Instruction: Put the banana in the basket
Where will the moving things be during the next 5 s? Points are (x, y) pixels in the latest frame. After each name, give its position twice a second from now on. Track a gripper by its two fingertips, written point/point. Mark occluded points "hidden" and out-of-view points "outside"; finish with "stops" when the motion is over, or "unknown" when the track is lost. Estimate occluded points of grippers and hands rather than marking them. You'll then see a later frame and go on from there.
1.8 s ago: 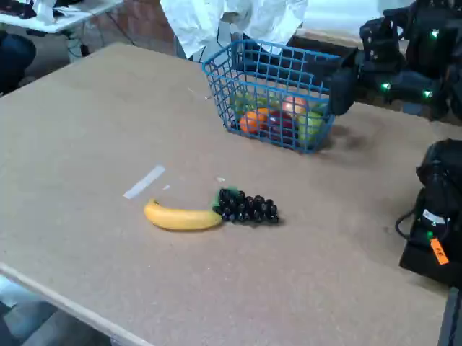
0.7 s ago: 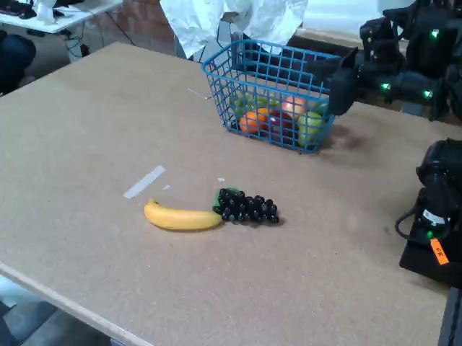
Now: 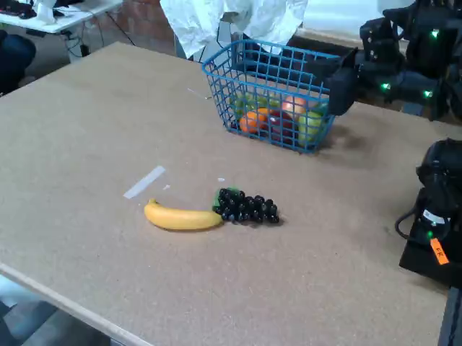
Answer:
gripper: (306, 65)/(306, 65) (306, 65)/(306, 65) (306, 65)/(306, 65) (306, 65)/(306, 65) (306, 65)/(306, 65) (306, 65)/(306, 65) (306, 65)/(306, 65) (306, 65)/(306, 65) (297, 49)/(297, 49) (245, 14)/(247, 13) (194, 57)/(208, 47)

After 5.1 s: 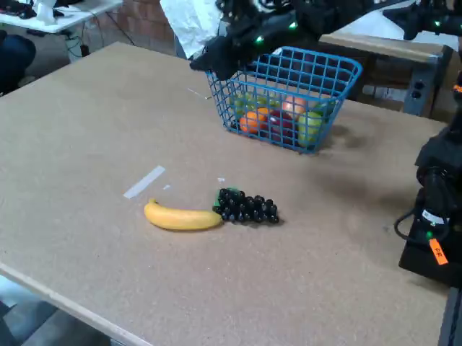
yellow banana: (182, 217) (182, 217) (182, 217) (182, 217) (182, 217) (182, 217) (182, 217) (181, 218) (180, 217) (179, 216) (157, 146)
gripper: (190, 66)/(204, 56) (154, 111)/(162, 94) (146, 169)/(152, 151) (167, 181)/(172, 164) (182, 206)/(188, 191) (185, 218)/(192, 203) (186, 217)/(192, 200) (186, 233)/(190, 216) (185, 240)/(190, 224) (184, 233)/(187, 223) (163, 167)/(167, 155)

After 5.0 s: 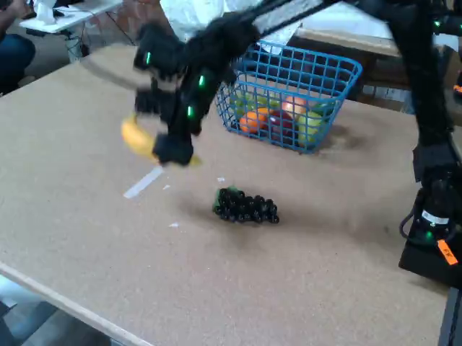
yellow banana: (157, 146) hidden hidden hidden (324, 13) (313, 34) (301, 45) (293, 44) (274, 78) (262, 97) (263, 96)
gripper: (163, 167)/(167, 155) outside outside outside (313, 9)/(329, 6) (303, 43)/(318, 41) (292, 52)/(306, 50) (286, 41)/(301, 40) (282, 38)/(303, 37) stops

